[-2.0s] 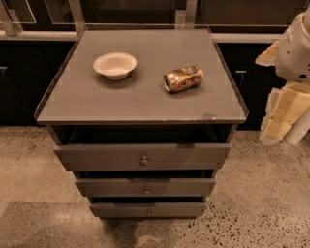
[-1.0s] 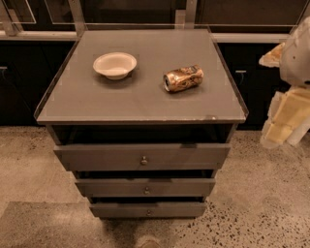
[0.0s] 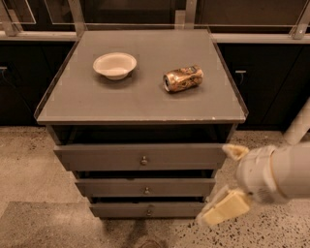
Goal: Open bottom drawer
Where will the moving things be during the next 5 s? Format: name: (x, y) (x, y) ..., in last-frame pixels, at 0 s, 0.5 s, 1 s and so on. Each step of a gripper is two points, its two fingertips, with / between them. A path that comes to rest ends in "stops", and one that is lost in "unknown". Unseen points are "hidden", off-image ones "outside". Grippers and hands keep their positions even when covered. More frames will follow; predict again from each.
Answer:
robot gripper with yellow fingers: (223, 147)/(201, 222) (216, 157)/(192, 225) (209, 168)/(183, 228) (205, 173)/(176, 227) (203, 170)/(172, 217) (195, 182)/(164, 224) (185, 192)/(158, 231) (182, 196)/(158, 234) (181, 198)/(156, 235) (185, 207)/(157, 234) (185, 214)/(158, 235)

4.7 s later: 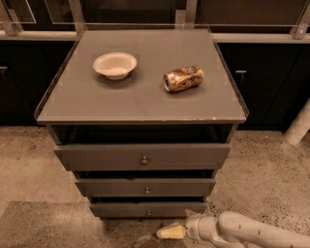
robot gripper with yellow fingers: (186, 210)/(158, 234) (185, 216)/(158, 235) (186, 215)/(160, 235) (187, 208)/(162, 232) (190, 199)/(165, 223) (189, 198)/(164, 219) (189, 196)/(163, 216) (188, 195)/(162, 212) (188, 195)/(162, 213) (188, 196)/(163, 214) (187, 196)/(164, 219)

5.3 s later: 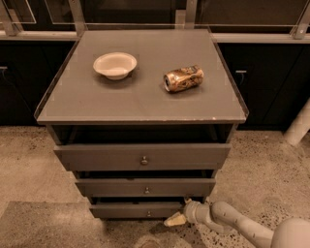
robot gripper with yellow fingers: (186, 197)/(165, 223) (181, 200)/(165, 230) (176, 202)/(165, 237) (180, 200)/(166, 233) (184, 197)/(168, 229) (184, 196)/(167, 227) (175, 197)/(162, 231) (177, 198)/(160, 230) (179, 197)/(160, 228) (178, 197)/(161, 229) (172, 202)/(164, 240)

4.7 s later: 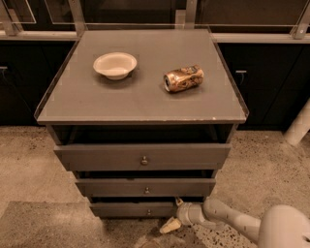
gray drawer with round knob: (148, 207) (148, 211) (147, 215) (147, 218) (147, 218) (147, 218) (147, 218) (147, 218) (147, 220) (147, 223) (147, 225)
robot gripper with yellow fingers: (176, 197)/(161, 232) (169, 204)/(166, 244) (166, 212)/(170, 246) (165, 217)/(173, 246) (169, 215)/(173, 246) (172, 214)/(173, 246) (170, 214)/(173, 246) (166, 216)/(172, 246) (162, 221)/(172, 246) (159, 228)/(172, 246) (159, 232)/(174, 246)

